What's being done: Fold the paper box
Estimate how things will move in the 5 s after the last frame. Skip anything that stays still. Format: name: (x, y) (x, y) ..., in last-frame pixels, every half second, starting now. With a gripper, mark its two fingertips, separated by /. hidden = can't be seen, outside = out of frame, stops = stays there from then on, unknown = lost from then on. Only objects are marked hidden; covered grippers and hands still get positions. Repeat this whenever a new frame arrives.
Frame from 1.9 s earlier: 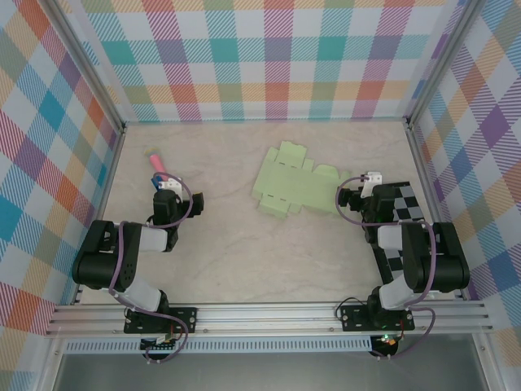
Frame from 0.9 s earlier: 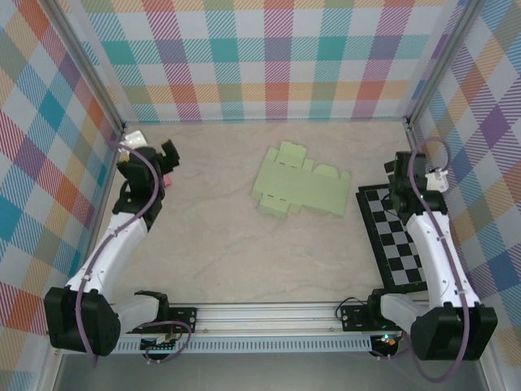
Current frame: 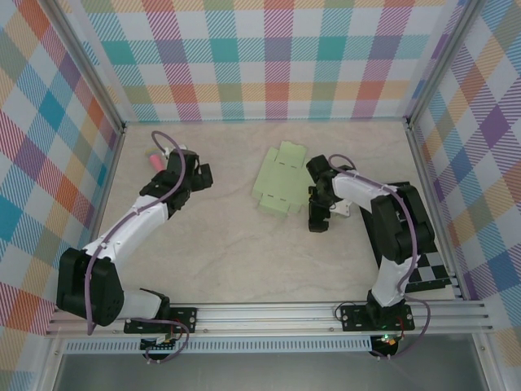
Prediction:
light green paper box: (298, 181) (290, 190) (282, 198) (274, 207) (273, 208) (272, 208) (271, 209) (271, 210) (271, 206) (271, 201) (272, 199)
robot's left gripper: (173, 177)/(203, 172) (184, 175)/(214, 174) (202, 178)/(230, 179) (215, 216)/(240, 213) (217, 226)/(240, 221) (223, 230)/(239, 225) (229, 230)/(235, 228) (230, 230)/(236, 228) (216, 221)/(233, 213) (213, 201)/(228, 192) (221, 212)/(236, 204)
robot's right gripper: (313, 202)/(313, 226) (314, 204)/(314, 208) (317, 194)/(317, 194) (290, 182)/(294, 181) (293, 182)/(316, 181) (280, 213)/(292, 195) (271, 256)/(266, 232) (269, 259)/(264, 238) (267, 243)/(266, 240) (266, 231)/(266, 230) (271, 230)/(270, 229)

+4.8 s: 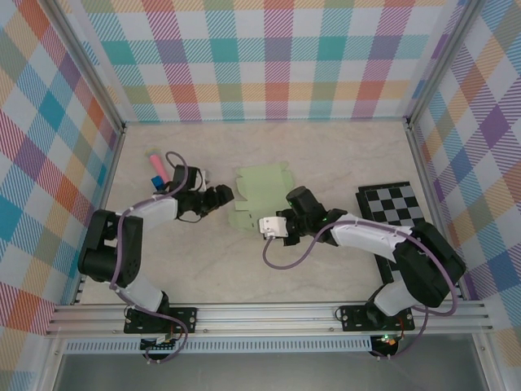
light green paper box: (270, 200) (273, 199) (273, 205) (274, 207) (274, 207) (279, 214) (288, 226) (302, 233) (310, 218) (306, 214) (298, 217)
robot's left gripper: (219, 206)/(233, 198) (224, 210)/(237, 202) (204, 168)/(227, 161) (200, 172)/(222, 161) (195, 179)/(218, 167) (195, 179)/(218, 167) (194, 171)/(218, 161) (218, 173)/(239, 170) (251, 178)/(264, 181) (260, 181)/(273, 184) (266, 184)/(270, 184)
robot's right gripper: (269, 231)/(269, 230) (269, 232)/(269, 231) (284, 243)/(280, 233) (297, 199)/(318, 207) (306, 226)/(309, 248) (299, 232)/(300, 238) (298, 177)/(298, 177) (305, 193)/(306, 193) (296, 180)/(296, 179) (291, 175)/(291, 174) (287, 178)/(287, 177)

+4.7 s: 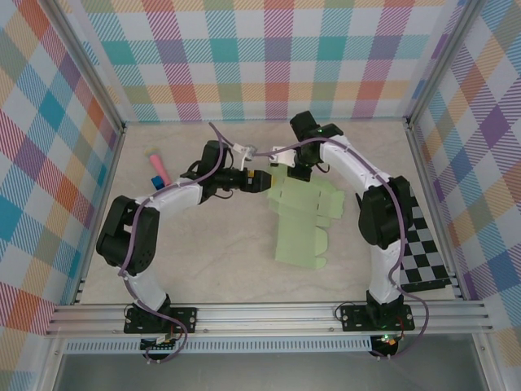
light green paper box: (304, 214) (295, 219) (293, 217) (295, 214) (297, 212) (296, 212) (293, 210) (291, 209) stops
robot's left gripper: (263, 180)/(275, 182) (267, 185)/(267, 185) (261, 189)/(261, 189) (257, 185)/(257, 185) (257, 187)/(257, 187) (256, 186)/(256, 186) stops
robot's right gripper: (290, 174)/(290, 174) (287, 180)/(288, 178) (288, 172)/(299, 163) (257, 200)/(272, 197) (257, 204)/(274, 199) (259, 204)/(271, 201) (270, 201)/(281, 199) (275, 202)/(285, 201) (281, 205)/(294, 205) (256, 200)/(280, 197) (271, 206)/(296, 204)

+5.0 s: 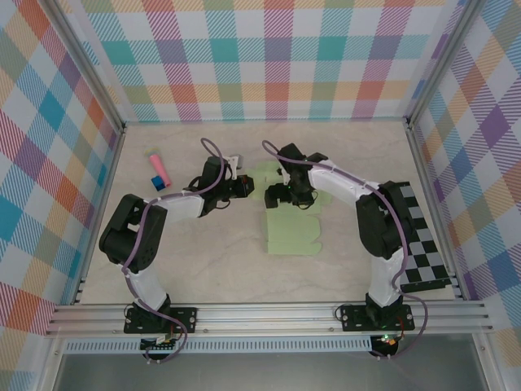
robot's right gripper: (271, 206)/(296, 204) (278, 213)/(301, 212) (279, 206)/(305, 205) (269, 146)/(289, 164) (262, 165)/(283, 179) (269, 177)/(289, 188) (261, 160)/(279, 174) (269, 180)/(287, 189) (265, 160)/(285, 173) (257, 164)/(276, 175) (268, 172)/(282, 178)

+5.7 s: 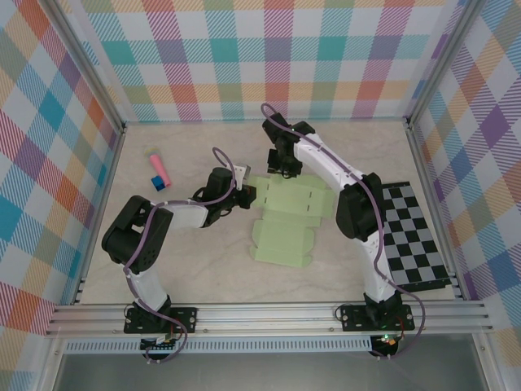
robot's right gripper: (276, 171)/(287, 173) (281, 169)/(291, 169) (270, 165)/(283, 169) (264, 179)/(278, 183) (276, 182)/(290, 184) (279, 179)/(293, 182) (279, 179)/(293, 185) (280, 181)/(293, 187) (280, 176)/(291, 182) (284, 184)/(294, 188) (289, 186)/(299, 187)

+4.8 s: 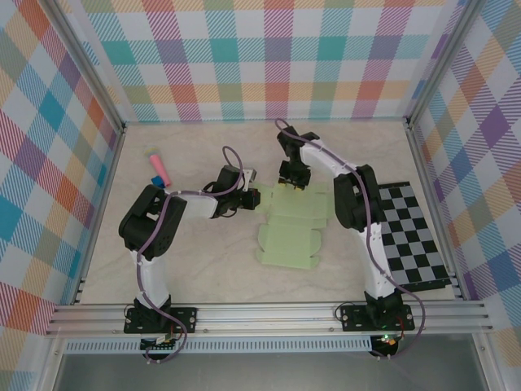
light green paper box: (294, 222) (294, 222) (294, 222) (296, 205) (298, 205) (297, 204) (296, 203) (294, 202) (292, 197) stops
robot's left gripper: (258, 198)/(258, 198) (258, 198)/(259, 198) (258, 198)/(258, 198) (260, 184)/(260, 184) (263, 179)/(263, 179) (262, 179)/(262, 179) (261, 178)/(261, 178) (260, 178)/(260, 178) (246, 174)/(262, 177) (215, 166)/(236, 161) (217, 158)/(237, 160)
robot's right gripper: (287, 184)/(297, 187) (288, 186)/(299, 187) (288, 184)/(298, 185) (305, 141)/(320, 141) (300, 158)/(309, 144) (299, 169)/(302, 155) (300, 169)/(301, 163) (299, 167)/(299, 167) (297, 169)/(297, 169) (293, 162)/(293, 162) (288, 166)/(288, 166)

